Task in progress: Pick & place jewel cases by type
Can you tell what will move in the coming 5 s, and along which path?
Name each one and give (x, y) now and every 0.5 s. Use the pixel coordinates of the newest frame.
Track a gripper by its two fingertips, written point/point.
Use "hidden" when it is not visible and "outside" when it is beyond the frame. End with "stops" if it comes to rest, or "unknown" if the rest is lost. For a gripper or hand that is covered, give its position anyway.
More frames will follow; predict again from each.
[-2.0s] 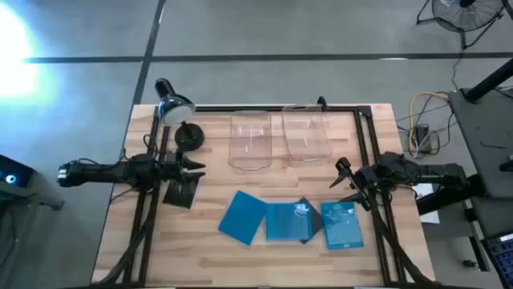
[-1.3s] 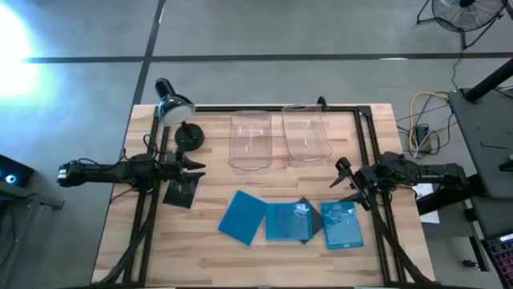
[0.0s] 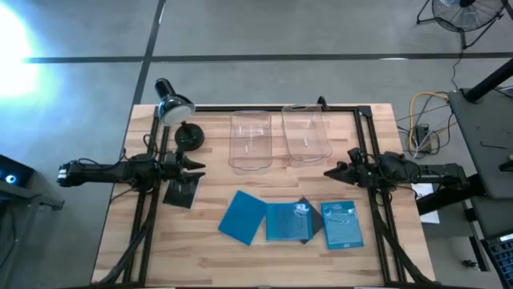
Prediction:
blue jewel case: (289, 222) (289, 222) (289, 222) (289, 222) (289, 222) (289, 221) (291, 222) (292, 223) (293, 219) (293, 214) (293, 208)
robot's left gripper: (206, 168)/(206, 174) (206, 168)/(206, 174) (206, 171)/(206, 172) (206, 166)/(206, 164) (214, 186)/(215, 188) (226, 198)/(227, 201) (247, 206)/(249, 211) (264, 209)/(265, 214) (269, 219)/(270, 224) (273, 222)/(274, 227) (271, 218)/(272, 223)
robot's right gripper: (329, 176)/(324, 174) (319, 183)/(321, 186) (312, 188)/(320, 189) (309, 210)/(318, 209) (308, 219)/(317, 218) (301, 224)/(310, 222) (307, 231)/(315, 227) (310, 233)/(318, 230) (305, 233)/(314, 231) (299, 232)/(306, 229) (303, 220)/(308, 219)

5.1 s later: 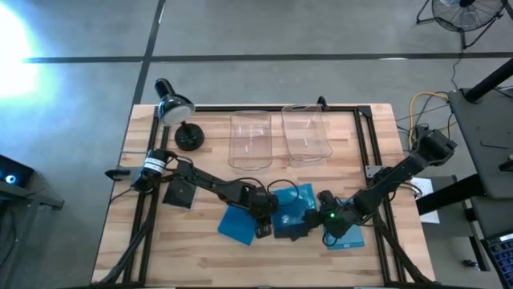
blue jewel case: (293, 207) (299, 181) (304, 154) (309, 133) (309, 131) (302, 133) (304, 138) stops
robot's left gripper: (271, 217)/(272, 222) (261, 212)/(262, 217) (247, 191)/(250, 196) (229, 186)/(232, 188) (220, 182)/(223, 185) stops
robot's right gripper: (302, 218)/(306, 217) (305, 223)/(306, 223) (306, 189)/(307, 188) (316, 141)/(316, 141) (311, 143)/(312, 144) (309, 144)/(310, 144) (320, 138)/(325, 137) (332, 142)/(340, 140) (326, 140)/(336, 140) (324, 141)/(332, 145) (321, 140)/(325, 143)

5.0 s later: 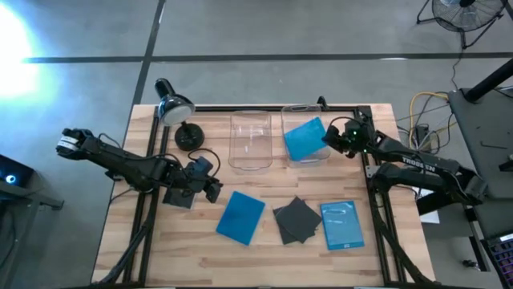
blue jewel case: (305, 139) (305, 135) (305, 138) (298, 147) (295, 151) stops
clear plastic bin: (305, 134) (303, 134) (302, 136) (299, 141) stops
robot's left gripper: (220, 181)/(223, 184) (220, 181)/(223, 184) (220, 180)/(223, 183) (220, 180)/(223, 183) (220, 179)/(223, 182) (219, 187)/(221, 190) (222, 202)/(224, 205) (221, 210)/(224, 213) (220, 219)/(222, 223) (219, 224)/(220, 228) (220, 233)/(221, 238)
robot's right gripper: (321, 140)/(325, 143) (323, 134)/(324, 134) (326, 130)/(326, 129) (305, 131)/(306, 130) (326, 109)/(334, 102) (334, 167)/(340, 162) (320, 207)/(325, 200) (286, 227)/(289, 220) (253, 233)/(260, 230) (254, 236)/(265, 233) (244, 231)/(253, 229)

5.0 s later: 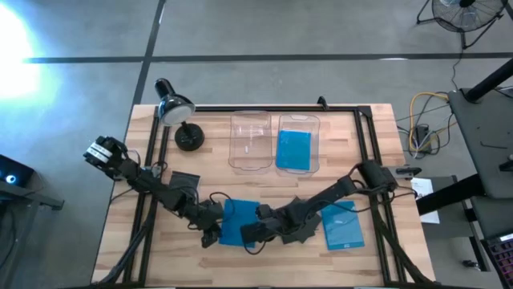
blue jewel case: (239, 223) (233, 217) (235, 216) (244, 221) (304, 169) (310, 129) (299, 146) (294, 150) stops
blue jewel case: (341, 225) (341, 225) (341, 225) (341, 225) (341, 225) (341, 225) (341, 225) (341, 225) (342, 226) (342, 226) (324, 231)
black square case: (299, 219) (299, 219) (299, 219) (299, 219) (299, 219) (299, 219) (299, 219) (299, 219) (299, 219) (299, 219) (283, 221)
robot's left gripper: (220, 233)/(221, 238) (222, 234)/(223, 238) (224, 231)/(225, 236) (216, 231)/(218, 236) (214, 223)/(215, 227) (215, 218)/(216, 221) stops
robot's right gripper: (244, 231)/(253, 229) (237, 230)/(246, 226) (238, 232)/(244, 229) (252, 238)/(252, 238) (305, 185)/(305, 185) (306, 149)/(307, 149) (299, 156)/(303, 158) (328, 153)/(338, 150) (338, 218)/(347, 213) (324, 227)/(334, 225) (300, 237)/(309, 234)

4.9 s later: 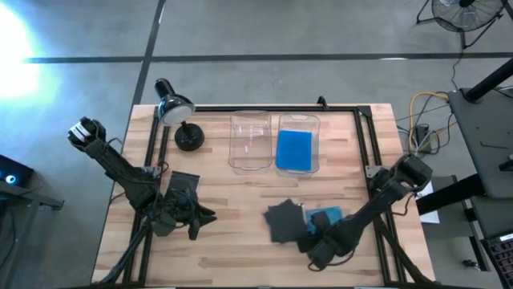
blue jewel case: (326, 231) (315, 229) (313, 229) (306, 225) (290, 216) (274, 207) (268, 204) (268, 204) (267, 203) (264, 201) (262, 200)
black square case: (286, 221) (273, 221) (270, 221) (264, 220) (250, 217) (235, 215) (229, 214) (229, 214) (228, 213) (225, 211) (222, 209)
black square case: (287, 223) (274, 223) (272, 223) (266, 222) (253, 220) (240, 218) (235, 217) stops
robot's left gripper: (215, 214)/(216, 218) (215, 214)/(217, 218) (216, 214)/(217, 218) (216, 215)/(217, 219) (218, 218)/(219, 222) (235, 208)/(237, 212) (244, 194)/(247, 197) (243, 190)/(246, 194) (245, 196)/(248, 200) stops
robot's right gripper: (306, 238)/(316, 236) (278, 235)/(286, 231) (320, 234)/(331, 234) (315, 236)/(324, 234) (284, 216)/(292, 215) (292, 216)/(300, 215) (291, 220)/(299, 220) (288, 211)/(296, 211) (279, 213)/(287, 211) (265, 212)/(272, 209) (268, 210)/(272, 209)

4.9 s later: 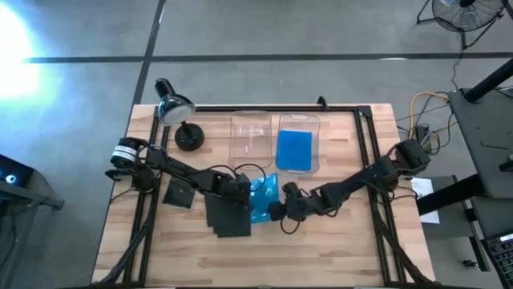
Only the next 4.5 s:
blue jewel case: (261, 199) (264, 204) (277, 185) (296, 150) (301, 138) (298, 140) (295, 145) (294, 151) stops
robot's left gripper: (246, 198)/(249, 201) (246, 202)/(249, 206) (246, 201)/(248, 205) (244, 192)/(247, 195) (246, 195)/(248, 198) (247, 195)/(249, 198) (247, 195)/(249, 198) (245, 195)/(247, 198) (211, 198)/(214, 202) (197, 212)/(201, 214)
robot's right gripper: (267, 210)/(272, 209) (271, 215)/(272, 215) (286, 197)/(287, 197) (314, 153)/(315, 153) (303, 148)/(304, 148) (304, 150)/(305, 150) (298, 154)/(300, 154) (305, 155)/(316, 155) (293, 192)/(303, 189) (260, 218)/(268, 218)

